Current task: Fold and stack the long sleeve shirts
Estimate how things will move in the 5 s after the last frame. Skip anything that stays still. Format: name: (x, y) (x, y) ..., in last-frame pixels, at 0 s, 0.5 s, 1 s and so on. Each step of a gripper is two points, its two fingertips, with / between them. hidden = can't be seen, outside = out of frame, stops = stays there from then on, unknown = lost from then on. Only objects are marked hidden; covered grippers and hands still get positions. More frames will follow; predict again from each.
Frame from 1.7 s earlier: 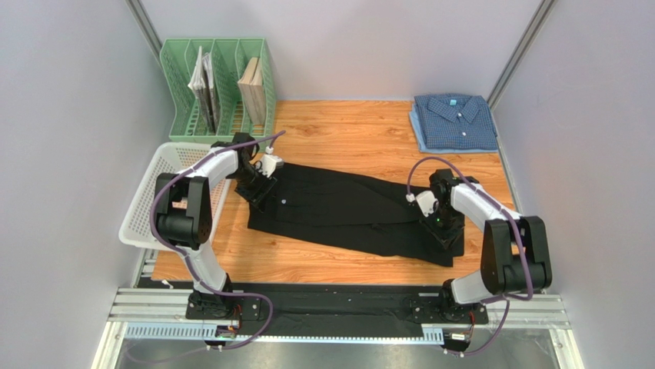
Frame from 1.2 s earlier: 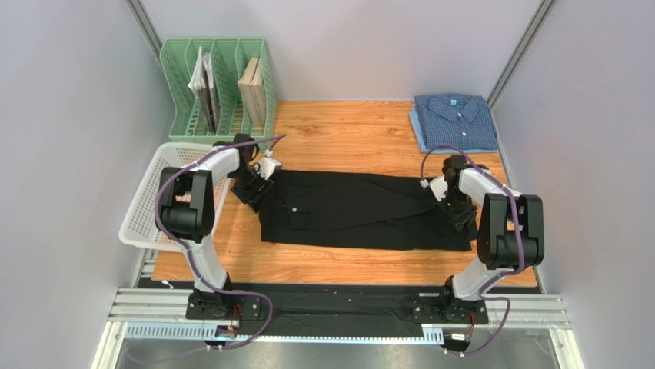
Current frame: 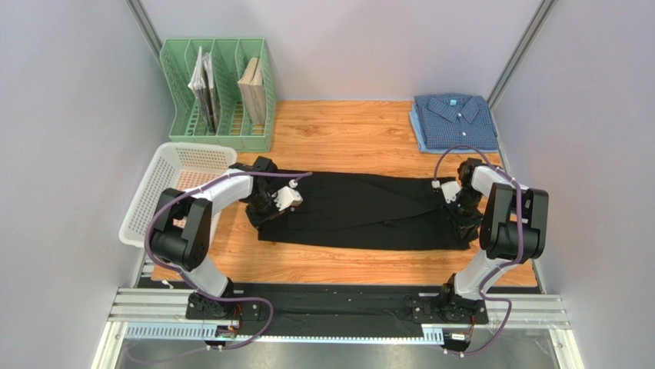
black long sleeve shirt: (365, 211) (365, 211) (355, 209) (340, 205) (326, 203) (333, 209) (341, 214) (339, 196) (339, 195) (341, 192) (342, 189)
robot's left gripper: (260, 230)/(260, 230) (252, 226)/(257, 238) (284, 178)/(286, 182) (255, 228)/(255, 228) (268, 213)/(270, 217) (286, 233)/(286, 233) (297, 234)/(298, 235) (288, 212)/(292, 216) (299, 216)/(301, 220) (311, 227)/(312, 228) (309, 197)/(315, 208)
robot's right gripper: (461, 240)/(466, 237) (459, 237)/(469, 233) (441, 216)/(449, 212) (413, 191)/(418, 187) (389, 140)/(395, 135) (402, 163)/(408, 161) (389, 164)/(392, 162) (364, 135)/(366, 132) (371, 137)/(375, 134) (359, 179)/(363, 177) (362, 161)/(374, 157)

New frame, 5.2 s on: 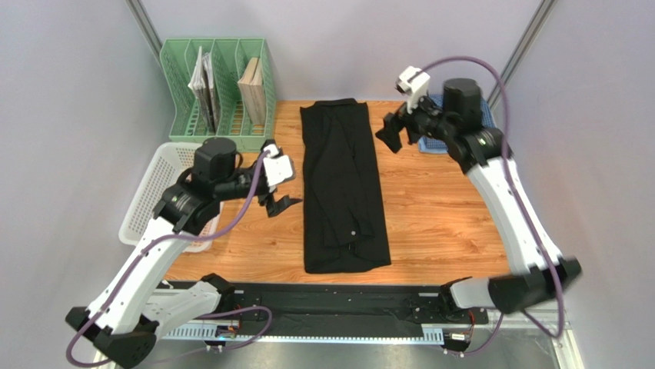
black long sleeve shirt: (343, 187) (343, 187) (343, 187) (342, 185) (339, 197) (336, 188) (336, 171) (335, 168) (335, 167) (335, 167) (347, 166)
robot's left gripper: (295, 165)/(304, 198) (301, 247)/(293, 276) (320, 238)/(310, 264) (321, 245)/(321, 245) (312, 261)/(312, 261) (305, 254)/(305, 254) (309, 177)/(309, 177) (304, 170)/(305, 173) (288, 156)/(297, 163) (323, 210)/(329, 208) (320, 205)/(327, 202)
robot's right gripper: (375, 136)/(396, 115) (396, 269)/(392, 238) (381, 257)/(371, 230) (374, 242)/(372, 239) (376, 260)/(376, 260) (374, 246)/(374, 246) (365, 177)/(365, 177) (365, 179)/(366, 165) (373, 154)/(380, 148) (334, 202)/(339, 204) (351, 196)/(361, 206)

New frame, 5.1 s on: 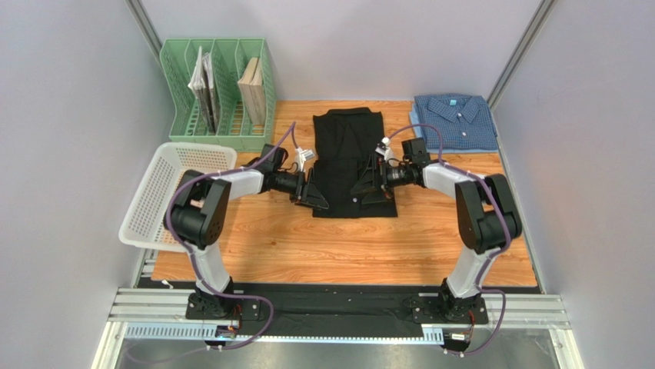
black long sleeve shirt: (352, 165) (355, 165) (357, 165) (358, 165) (359, 162) (356, 181) (352, 209) (352, 212) (347, 228) (345, 235) (345, 236)
robot's left gripper: (322, 208)/(329, 207) (339, 219)/(346, 215) (319, 211)/(328, 210) (318, 209)/(319, 222) (325, 206)/(324, 211) (321, 207)/(321, 207) (312, 235)/(312, 235) (319, 200)/(319, 200) (310, 222)/(310, 222) (322, 211)/(323, 221) (332, 221)/(333, 231)
robot's right gripper: (350, 193)/(361, 202) (353, 202)/(361, 214) (364, 205)/(375, 211) (385, 229)/(389, 215) (380, 220)/(381, 209) (381, 207)/(381, 207) (384, 231)/(384, 231) (378, 202)/(378, 202) (373, 221)/(374, 217) (362, 192)/(366, 189) (343, 208)/(346, 208)

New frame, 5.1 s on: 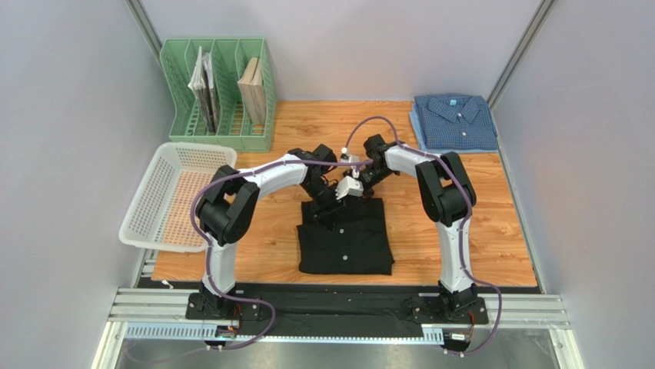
black long sleeve shirt: (345, 236) (346, 232) (343, 229) (343, 231) (343, 226) (343, 225) (343, 225) (342, 223) (336, 222) stops
robot's left gripper: (332, 222)/(333, 231) (335, 211)/(335, 211) (333, 203)/(333, 203) (331, 204)/(331, 204) (332, 193)/(332, 193) (305, 171)/(312, 181) (300, 192)/(310, 196) (307, 193)/(307, 193) (299, 199)/(299, 200) (295, 182)/(301, 186) (337, 174)/(339, 184)
robot's right gripper: (343, 210)/(346, 210) (343, 210)/(346, 210) (344, 209)/(347, 209) (348, 192)/(351, 191) (348, 196)/(351, 196) (380, 171)/(392, 167) (373, 193)/(382, 191) (370, 185)/(370, 185) (368, 188)/(371, 187) (363, 191)/(368, 192) (360, 193)/(361, 193)

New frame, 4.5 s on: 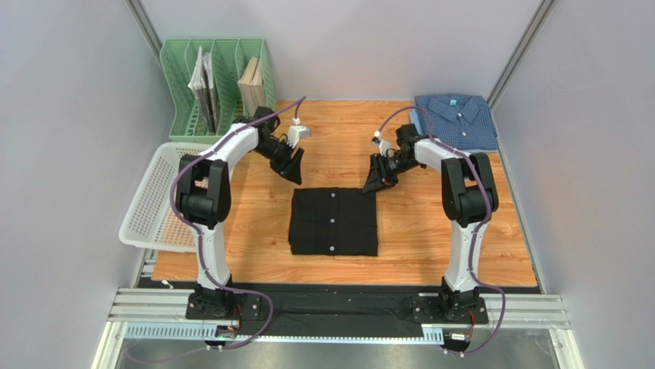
robot's left gripper: (296, 179)/(302, 184) (338, 176)/(340, 185) (340, 183)/(341, 192) (360, 191)/(361, 199) (358, 203)/(358, 203) (355, 201)/(355, 201) (329, 185)/(330, 190) (285, 189)/(291, 190) (290, 193)/(296, 192) (293, 192)/(293, 192) (290, 189)/(290, 189)
robot's right gripper: (363, 192)/(367, 193) (360, 192)/(362, 193) (371, 181)/(376, 186) (382, 180)/(384, 182) (375, 188)/(375, 189) (359, 196)/(359, 196) (360, 203)/(360, 203) stops

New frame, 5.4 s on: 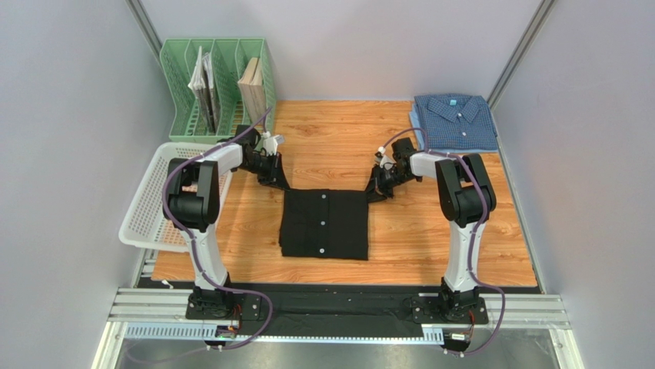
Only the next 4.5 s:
black long sleeve shirt: (324, 224) (326, 223) (330, 221) (347, 212) (346, 212) (347, 214) (342, 202) (312, 116) (330, 170) (340, 193)
robot's left gripper: (289, 189)/(289, 189) (285, 169)/(292, 171) (300, 195)/(306, 195) (301, 206)/(308, 206) (308, 170)/(319, 173) (323, 192)/(332, 191) (332, 197)/(332, 197) (317, 119)/(317, 119) (331, 190)/(331, 190) (351, 207)/(354, 225)
robot's right gripper: (361, 202)/(361, 202) (378, 160)/(388, 164) (350, 201)/(356, 204) (346, 179)/(354, 180) (347, 209)/(356, 205) (354, 220)/(363, 216) (355, 219)/(364, 216) (391, 182)/(405, 184) (409, 187)/(422, 193) (409, 196)/(422, 203)

